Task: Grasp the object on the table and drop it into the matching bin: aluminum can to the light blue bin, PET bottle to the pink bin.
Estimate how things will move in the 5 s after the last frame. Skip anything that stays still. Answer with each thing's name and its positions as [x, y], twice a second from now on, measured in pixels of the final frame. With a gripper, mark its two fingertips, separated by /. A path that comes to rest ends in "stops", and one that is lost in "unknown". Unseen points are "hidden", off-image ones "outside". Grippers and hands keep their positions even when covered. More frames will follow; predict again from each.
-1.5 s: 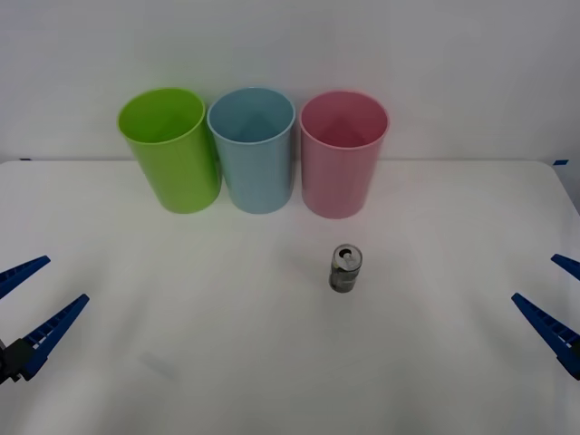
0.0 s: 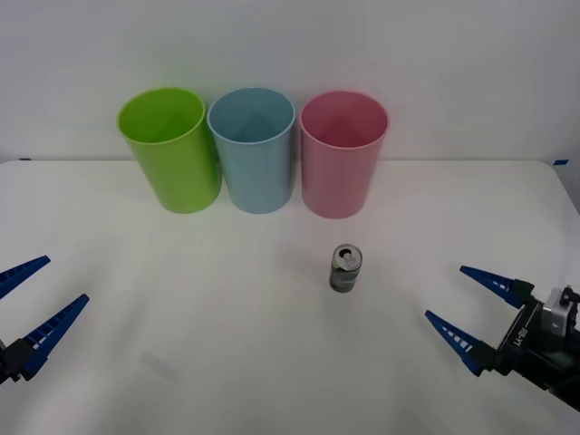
aluminum can: [345, 267] [345, 267] [345, 267] [345, 267] [345, 267] [345, 267] [345, 267] [344, 268] [342, 265] [348, 244] [353, 224]
robot's right gripper: [432, 310]/[463, 270] [403, 315]/[432, 275] [370, 306]/[401, 269] [346, 295]/[380, 261] [328, 287]/[363, 255] [317, 280]/[352, 249] [312, 278]/[349, 247] [323, 268]/[339, 255] [327, 258]/[329, 256] [329, 237]/[330, 235] [333, 213]/[334, 211]

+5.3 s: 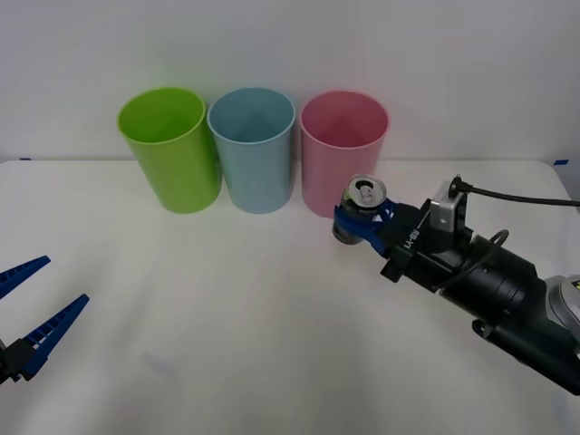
aluminum can: [359, 209] [346, 177] [330, 144] [295, 110] [260, 83] [238, 81] [235, 78] [239, 76] [245, 114] hidden hidden
robot's right gripper: [340, 196]/[342, 194] [336, 163]/[338, 161] [307, 132]/[308, 129] [270, 91]/[271, 89] [241, 71]/[243, 70] [220, 71]/[222, 69] [220, 68]/[223, 66] [226, 64]/[228, 63] [216, 69]/[239, 57] [202, 78]/[249, 54] [233, 97]/[277, 66]

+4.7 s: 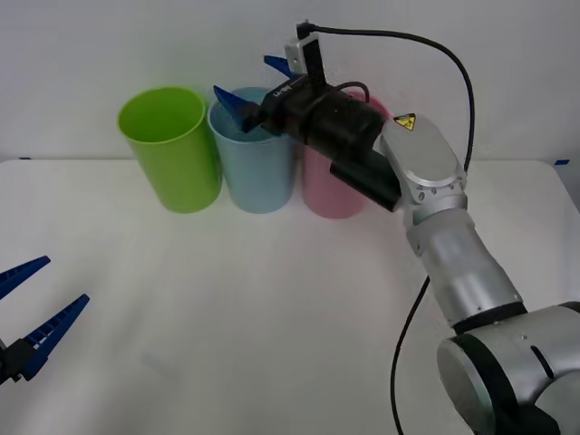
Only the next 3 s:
robot's right gripper: [215, 84]/[260, 57] [253, 115]/[297, 82] [322, 167]/[363, 129] [384, 216]/[428, 176] [425, 261]/[471, 219] [453, 294]/[495, 250] [478, 324]/[517, 281]

